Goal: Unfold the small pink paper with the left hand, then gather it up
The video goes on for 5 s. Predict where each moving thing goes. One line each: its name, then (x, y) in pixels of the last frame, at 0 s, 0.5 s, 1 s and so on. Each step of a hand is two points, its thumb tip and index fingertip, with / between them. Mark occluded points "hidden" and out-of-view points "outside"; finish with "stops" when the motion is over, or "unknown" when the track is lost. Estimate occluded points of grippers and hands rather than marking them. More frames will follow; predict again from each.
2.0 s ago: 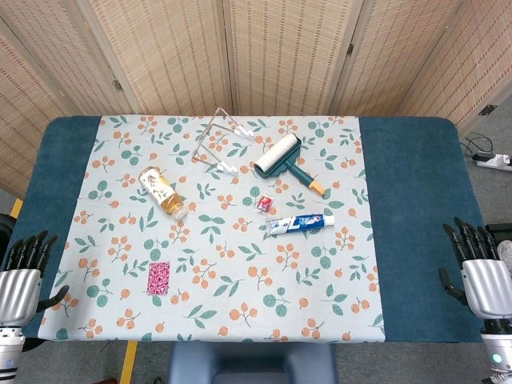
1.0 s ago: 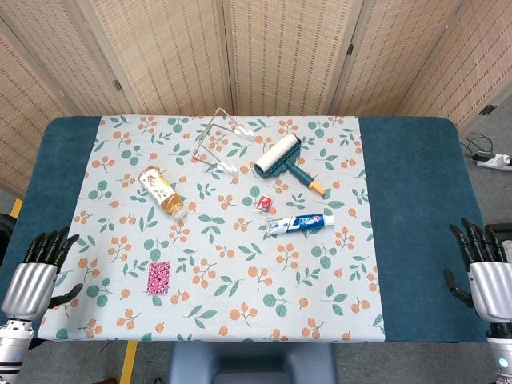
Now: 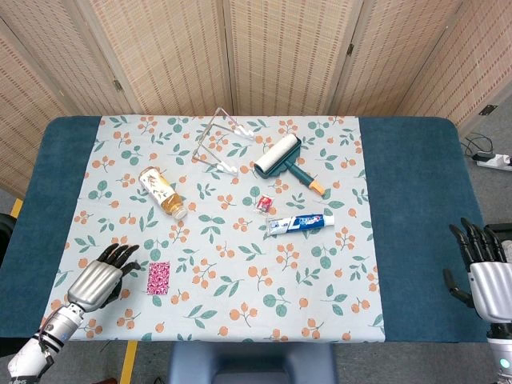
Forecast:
pink patterned paper card: (158, 278) (158, 278) (158, 278) (158, 278) (144, 277) (135, 277) (135, 277) (135, 277) (128, 279) (121, 279) (111, 279)
pink patterned paper card: hidden hidden hidden hidden (146, 278) (144, 278) (144, 278) (144, 278) (130, 280) stops
left robot hand: (117, 294)/(140, 266) (128, 290)/(147, 271) (138, 291)/(154, 275) (147, 294)/(162, 276) (132, 291)/(145, 272) (106, 288)/(119, 271) (135, 293)/(150, 274) (134, 296)/(149, 278) (120, 298)/(133, 280) (108, 296)/(121, 278) (94, 295)/(104, 277)

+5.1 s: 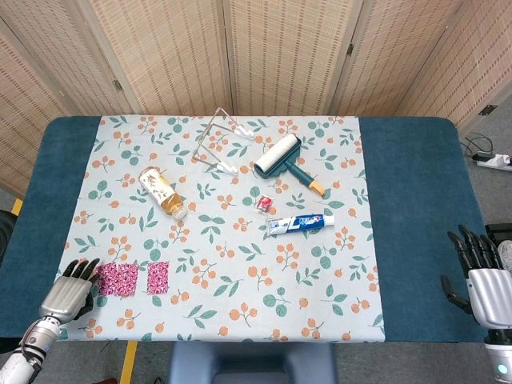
pink patterned paper card: (108, 279) (108, 279) (100, 277) hidden (98, 277) stops
pink patterned paper card: (158, 278) (158, 278) (158, 278) (158, 278) (158, 278) (158, 278) (158, 278) (158, 278) (154, 278) (132, 274) (106, 274)
left robot hand: (90, 295)/(100, 276) (105, 297)/(116, 278) (94, 300)/(106, 280) (115, 291)/(126, 270) (148, 300)/(155, 262) (156, 300)/(163, 260) (154, 299)/(162, 259) (150, 297)/(160, 260) (144, 296)/(156, 260) (122, 291)/(135, 255) (95, 291)/(109, 255)
right robot hand: (443, 277)/(448, 233) (443, 278)/(448, 234) (445, 277)/(451, 233) (446, 277)/(452, 233) (451, 277)/(457, 233) stops

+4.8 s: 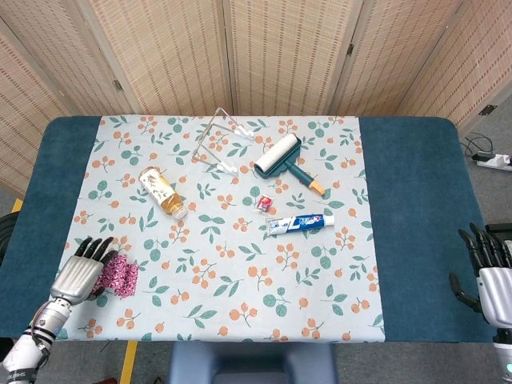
pink patterned paper card: (126, 280) (126, 280) (126, 280) (126, 280) (126, 280) (126, 280) (126, 280) (126, 280) (121, 278) (98, 277) (96, 277)
pink patterned paper card: (114, 271) (97, 277) (96, 278) (96, 278) hidden (96, 278) (96, 278) (96, 278) hidden (96, 278) (96, 278)
left robot hand: (104, 289)/(117, 253) (86, 294)/(100, 258) (85, 294)/(99, 258) (86, 294)/(101, 257) (113, 297)/(128, 261) (120, 300)/(135, 262) (122, 298)/(135, 261) (122, 298)/(134, 262) (114, 293)/(126, 260) (90, 290)/(104, 255) (86, 290)/(100, 256)

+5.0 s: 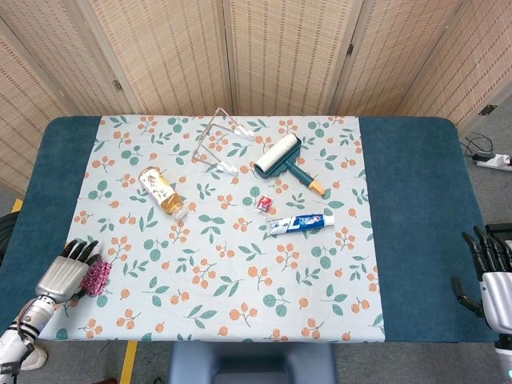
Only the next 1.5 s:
robot's left hand: (93, 265) (94, 268) (95, 269) (81, 248)

